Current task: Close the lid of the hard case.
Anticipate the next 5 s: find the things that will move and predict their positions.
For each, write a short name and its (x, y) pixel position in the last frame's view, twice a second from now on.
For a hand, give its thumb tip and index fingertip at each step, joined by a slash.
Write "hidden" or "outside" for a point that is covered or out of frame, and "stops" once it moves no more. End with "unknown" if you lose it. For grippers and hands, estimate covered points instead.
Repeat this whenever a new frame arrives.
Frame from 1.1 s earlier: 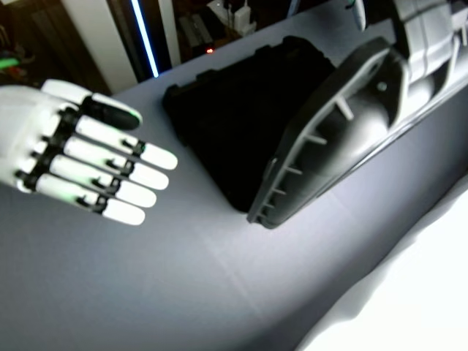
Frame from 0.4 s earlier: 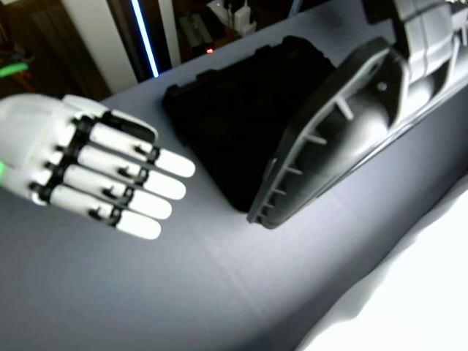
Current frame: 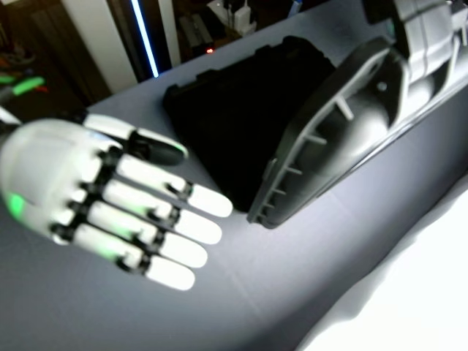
black hard case lid: (362, 118) (361, 120) (359, 117) (350, 111) (315, 94) (290, 86) (279, 94) (278, 101) (278, 108) stops
left robot hand: (186, 154)/(232, 209) (215, 180)/(274, 250) (242, 169)/(318, 238) (261, 147)/(348, 205) (248, 115)/(324, 145) (228, 96)/(295, 109) (197, 95)/(259, 113) (182, 97)/(241, 117) (166, 98)/(224, 122) (169, 77)/(228, 88) (173, 57)/(232, 54)
right robot hand: outside outside outside outside outside (385, 15)/(444, 46) (352, 16)/(408, 48) (347, 12)/(402, 38) (342, 8)/(396, 27) outside outside

